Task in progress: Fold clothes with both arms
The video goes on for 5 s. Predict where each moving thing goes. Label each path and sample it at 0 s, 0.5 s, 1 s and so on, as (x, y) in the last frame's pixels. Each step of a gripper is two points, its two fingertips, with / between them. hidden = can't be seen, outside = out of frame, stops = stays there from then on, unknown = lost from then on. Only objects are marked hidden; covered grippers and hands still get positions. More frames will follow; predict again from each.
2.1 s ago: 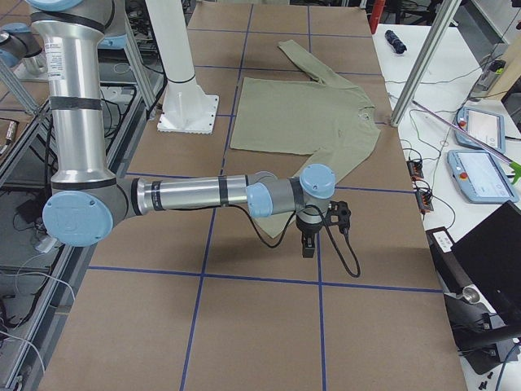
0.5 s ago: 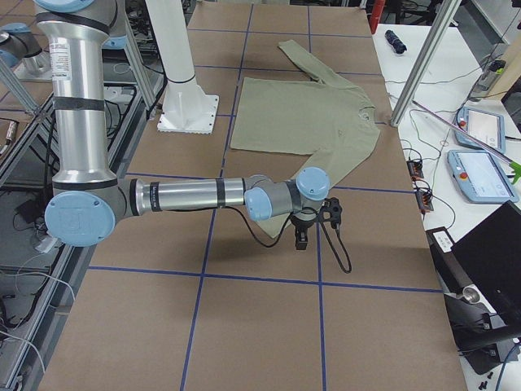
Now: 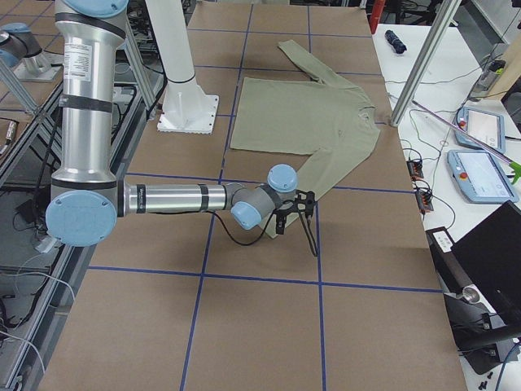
olive green long-sleeve shirt: (307, 128) (307, 128) (307, 128) (307, 128) (307, 127) (307, 126) (308, 123) (307, 118) (307, 113) stops
robot's right gripper: (284, 209)/(282, 231) (280, 212)/(275, 232) (278, 221)/(272, 239) (276, 227)/(272, 238) (274, 231)/(273, 232) (280, 208)/(280, 209) (305, 155)/(305, 156) (333, 95)/(332, 96) (330, 65)/(329, 65) (324, 64)/(323, 64) (326, 61)/(325, 62)

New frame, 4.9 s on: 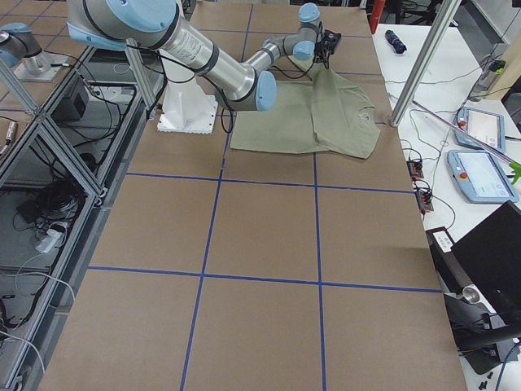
robot's left gripper: outside outside outside outside (299, 8)/(296, 13) (294, 26)/(292, 30) (291, 37)/(290, 41) stops
robot's right gripper: (325, 62)/(325, 62) (328, 60)/(328, 61) (332, 51)/(328, 61) (337, 39)/(329, 55) (339, 63)/(330, 79) (341, 83)/(329, 102) (343, 105)/(333, 125) stops

